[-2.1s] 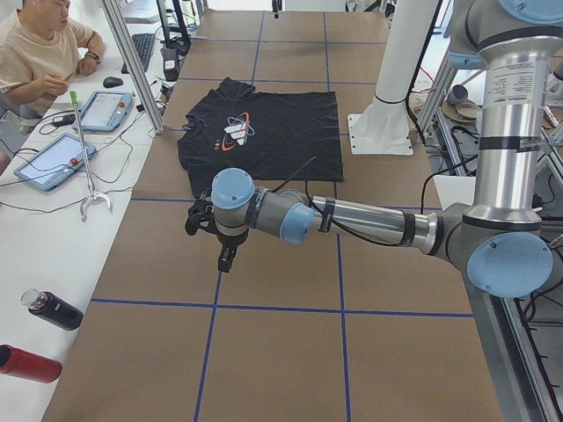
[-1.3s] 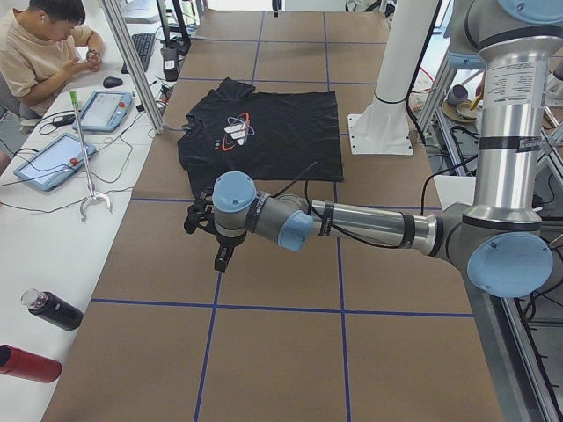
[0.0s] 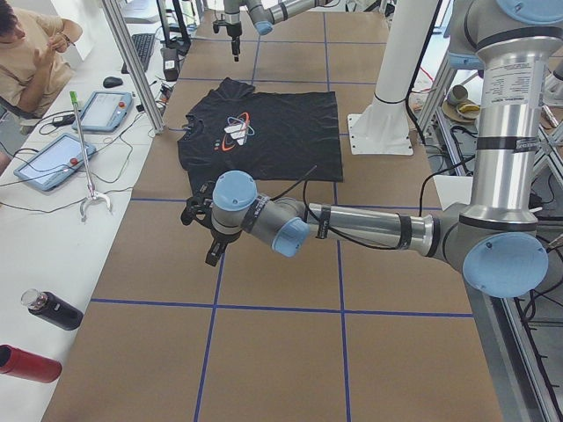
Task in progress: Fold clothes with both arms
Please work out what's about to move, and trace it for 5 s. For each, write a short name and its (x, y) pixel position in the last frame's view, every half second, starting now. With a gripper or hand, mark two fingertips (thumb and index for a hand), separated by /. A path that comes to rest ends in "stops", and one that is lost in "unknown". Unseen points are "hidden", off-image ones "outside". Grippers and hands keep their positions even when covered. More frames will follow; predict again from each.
hand on the left: (41, 50)/(50, 47) (26, 37)/(29, 28) (22, 40)/(26, 28) (19, 45)/(25, 30) (16, 50)/(24, 33) (12, 53)/(21, 34) (12, 57)/(20, 37) (12, 60)/(18, 39) outside outside outside
hand on the right: (51, 44)/(46, 49) (31, 27)/(26, 33) outside outside outside outside outside outside outside outside outside
robot's right gripper: (238, 61)/(240, 54) (229, 71)/(229, 63) (225, 76)/(225, 69) (227, 80)/(227, 73) (227, 80)/(227, 77) (226, 79)/(226, 79) (227, 78)/(227, 78) (227, 90)/(227, 90) (226, 100)/(226, 100) (226, 108)/(226, 108) (225, 112)/(226, 110)

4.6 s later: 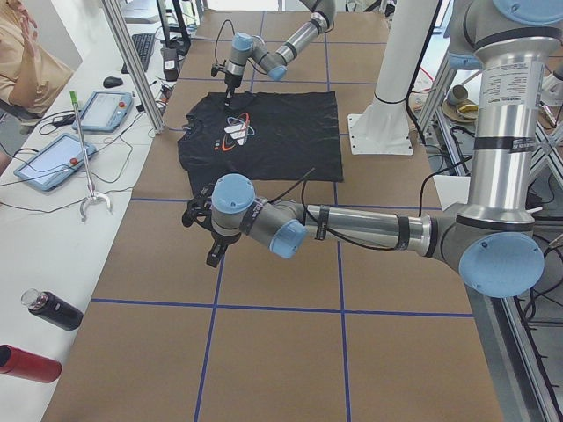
robot's left gripper: (216, 260)/(230, 233) (207, 250)/(222, 225) (200, 209)/(214, 187) (197, 198)/(211, 179) (190, 199)/(201, 184) (191, 198)/(199, 187) (191, 198)/(197, 189) (192, 199)/(199, 190) (194, 198)/(199, 192) (197, 194)/(197, 193) (206, 193)/(206, 193)
robot's right gripper: (226, 109)/(226, 109) (224, 112)/(226, 108) (235, 97)/(238, 92) (249, 72)/(252, 70) stops

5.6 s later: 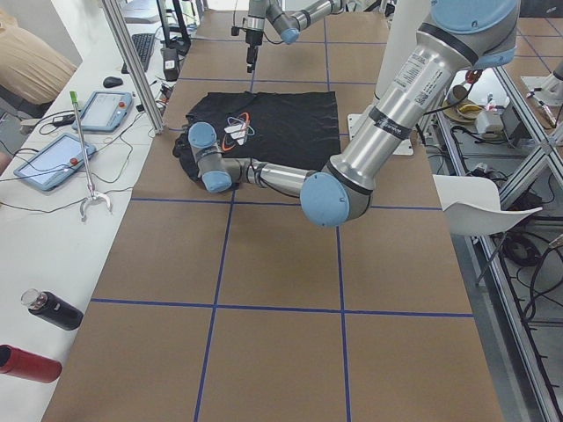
robot's left gripper: (207, 167)/(207, 167) (213, 142)/(213, 142) (209, 141)/(209, 141) (212, 138)/(215, 129) (235, 144)/(239, 123) (242, 147)/(245, 126) (242, 147)/(245, 125) (241, 147)/(244, 125) (241, 148)/(243, 126) stops
robot's right gripper: (250, 73)/(252, 71) (249, 74)/(252, 71) (249, 74)/(252, 72) (249, 75)/(254, 72) (268, 84)/(276, 78) (298, 86)/(308, 80) (317, 90)/(328, 85) (329, 92)/(337, 88) (332, 94)/(339, 90) (334, 94)/(338, 92) (333, 92)/(333, 92)

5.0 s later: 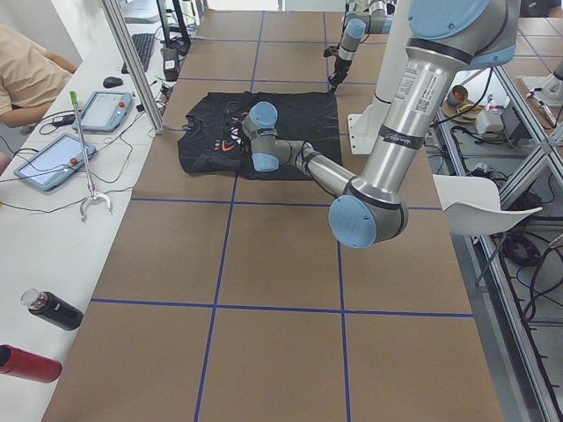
black printed T-shirt: (262, 135) (264, 134) (266, 133) (267, 133) (267, 133) (267, 133) (267, 133) (267, 131) (264, 129) (248, 131) (240, 132)
robot's left gripper: (240, 151)/(242, 129) (264, 155)/(262, 133) (309, 174)/(302, 153) (340, 184)/(330, 166) (348, 185)/(339, 170) (347, 181)/(342, 174) (344, 172)/(344, 172) (348, 152)/(348, 152) (331, 136)/(331, 135) (280, 135)/(280, 135) (247, 145)/(247, 145)
robot's right gripper: (333, 92)/(333, 92) (335, 89)/(335, 89) (342, 86)/(342, 86) (344, 86)/(344, 86) (344, 86)/(344, 86) (343, 86)/(343, 86) (343, 85)/(343, 85) (344, 78)/(344, 78) (329, 71)/(329, 71) (294, 69)/(294, 69) (261, 63)/(261, 63)

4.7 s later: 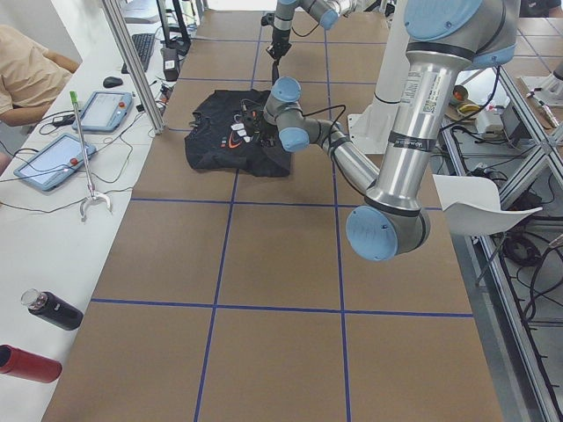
hand on the left: outside outside outside outside outside outside outside outside outside (61, 71)/(70, 75) (82, 73)/(92, 77)
robot's left gripper: (261, 141)/(260, 141) (236, 148)/(236, 148) (218, 153)/(217, 153) (208, 153)/(208, 152) (202, 158)/(201, 158) (197, 164)/(197, 164) (196, 167)/(196, 167) (193, 171)/(192, 169) (192, 174)/(189, 161) stops
robot's right gripper: (277, 65)/(277, 65) (248, 64)/(248, 64) (233, 64)/(233, 64) (225, 67)/(225, 67) (220, 74)/(220, 74) (220, 80)/(220, 80) (221, 82)/(221, 82) (219, 83)/(219, 83) (215, 84)/(224, 80) (242, 86)/(252, 83) (262, 86)/(273, 85)

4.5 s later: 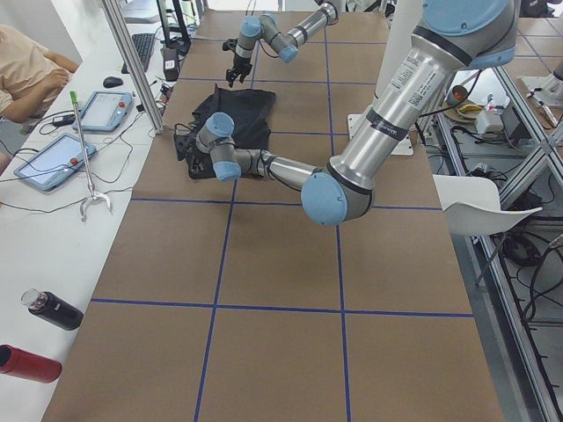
black printed T-shirt: (231, 133) (231, 133) (231, 133) (231, 133) (232, 132) (237, 130) (242, 127) (247, 124) (268, 119) (288, 114) (288, 114)
hand on the left: (60, 71)/(69, 75) (81, 73)/(90, 77) (102, 75)/(112, 79) (113, 76)/(123, 80) (114, 75)/(124, 79) (124, 62)/(134, 65) (134, 49)/(144, 51) (143, 37)/(153, 38) (126, 58)/(136, 59) (111, 76)/(121, 79) (111, 76)/(122, 80)
robot's left gripper: (191, 169)/(188, 156) (191, 170)/(188, 156) (191, 170)/(188, 156) (191, 171)/(188, 158) (192, 174)/(189, 161) (193, 178)/(190, 164) (194, 177)/(191, 164) (196, 172)/(194, 159) (205, 161)/(203, 147) (232, 150)/(228, 135) (274, 153)/(267, 139)
robot's right gripper: (240, 87)/(250, 83) (262, 86)/(273, 84) (268, 92)/(279, 91) (269, 96)/(280, 94) (269, 96)/(276, 95) (270, 94)/(270, 94) (275, 84)/(275, 84) (314, 82)/(314, 82) (356, 90)/(358, 87) (339, 83)/(352, 75) (294, 75)/(309, 71)

